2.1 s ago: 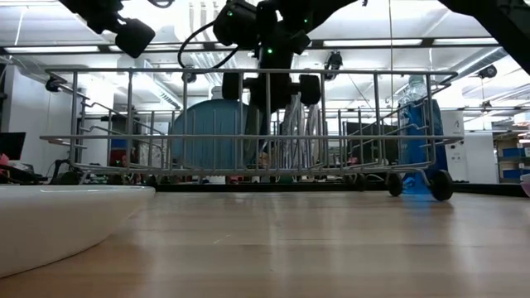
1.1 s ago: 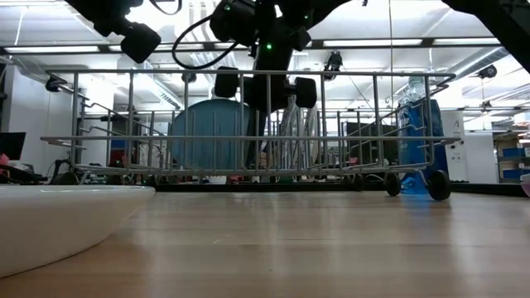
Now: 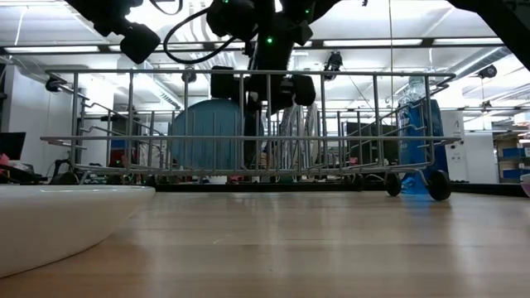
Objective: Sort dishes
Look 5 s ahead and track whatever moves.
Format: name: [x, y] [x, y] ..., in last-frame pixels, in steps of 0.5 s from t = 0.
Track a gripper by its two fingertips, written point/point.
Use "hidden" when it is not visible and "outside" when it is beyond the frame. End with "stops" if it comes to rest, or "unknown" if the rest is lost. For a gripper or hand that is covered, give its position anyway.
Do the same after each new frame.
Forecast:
robot's left gripper: [134, 34]/[149, 49] [134, 35]/[149, 50] [134, 38]/[148, 52] [134, 39]/[148, 53] [135, 55]/[145, 70] [148, 43]/[145, 43] outside outside outside outside outside
robot's right gripper: [244, 113]/[265, 115] [240, 113]/[264, 115] [248, 109]/[275, 111] [247, 93]/[274, 98] [284, 36]/[304, 41] [325, 19]/[336, 30] outside [371, 13]/[384, 68] [285, 96]/[321, 154] [196, 137]/[248, 198] [123, 150]/[184, 216]

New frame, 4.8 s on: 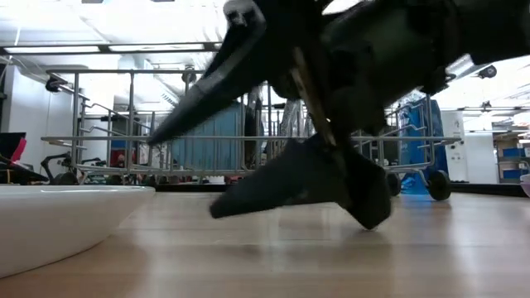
large white plate: [29, 222] [33, 222] [37, 220] [40, 213] [40, 206] [41, 196] [56, 163] [66, 120] [58, 89] [46, 73] [54, 58]
robot's right gripper: [157, 147]/[211, 211] [70, 144]/[140, 214] [69, 144]/[138, 213] [91, 183]/[136, 220] [115, 197]/[118, 199] [128, 184]/[130, 185] [153, 126]/[155, 127] [186, 24]/[188, 24] outside outside [107, 5]/[144, 39]

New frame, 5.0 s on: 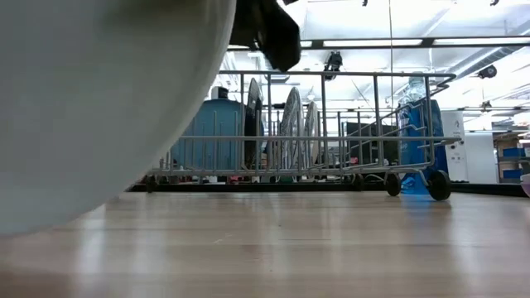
large white plate: [54, 58] [60, 46] [112, 41] [112, 8] hidden hidden hidden [267, 0] [243, 0] [212, 10] [183, 43]
robot's left gripper: outside outside outside outside outside outside outside outside outside [106, 8]/[100, 5] [107, 4]/[103, 1]
robot's right gripper: [107, 5]/[144, 39] [104, 23]/[121, 36] [168, 13]/[173, 12] outside outside outside outside outside outside [238, 4]/[239, 6] [207, 48]/[208, 49]

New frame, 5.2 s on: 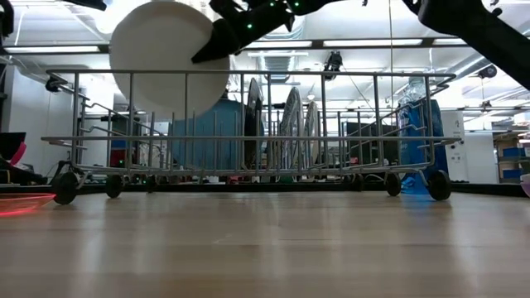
large white plate: [170, 61] [169, 68] [161, 61] [161, 53] [165, 50] [167, 73] [164, 93] [157, 101] [148, 103] stops
robot's right gripper: [197, 53]/[198, 54] [193, 61]/[193, 60] [188, 53]/[187, 52] [183, 42]/[182, 41] [189, 39]/[187, 39] [190, 62]/[188, 60] [188, 82]/[186, 81] [186, 83]/[182, 78] [183, 79]/[181, 75] [183, 79]/[182, 74] [197, 82]/[194, 78]

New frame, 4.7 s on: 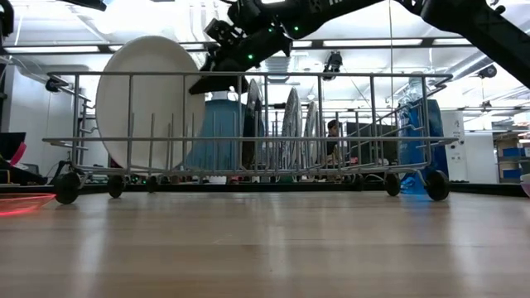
green plate: hidden hidden hidden hidden hidden hidden hidden hidden [528, 172] [522, 166] [501, 79]
purple plate: [528, 189] [528, 189] [528, 189] [528, 189] [528, 189] [528, 189] [528, 189] [528, 189] [528, 191] [513, 195] [520, 194]
robot's left gripper: [107, 7]/[101, 3] [106, 7]/[101, 3] [100, 17]/[92, 10] [53, 52]/[29, 44] [9, 72]/outside [48, 31]/[8, 17] outside outside outside outside outside
robot's right gripper: [189, 86]/[187, 81] [201, 80]/[198, 75] [224, 64]/[221, 61] [265, 37]/[263, 41] [327, 29]/[327, 31] [424, 58]/[424, 59] outside outside outside outside outside

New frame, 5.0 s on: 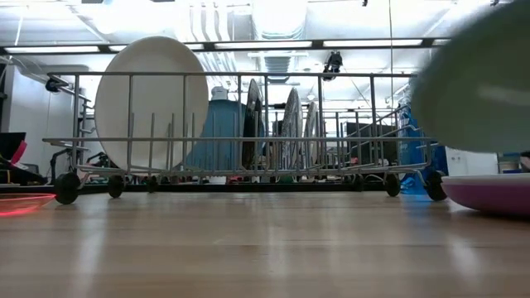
green plate: [501, 79] [401, 35] [316, 0] [291, 0] [273, 0] [241, 0] [212, 0] [212, 0] hidden hidden hidden

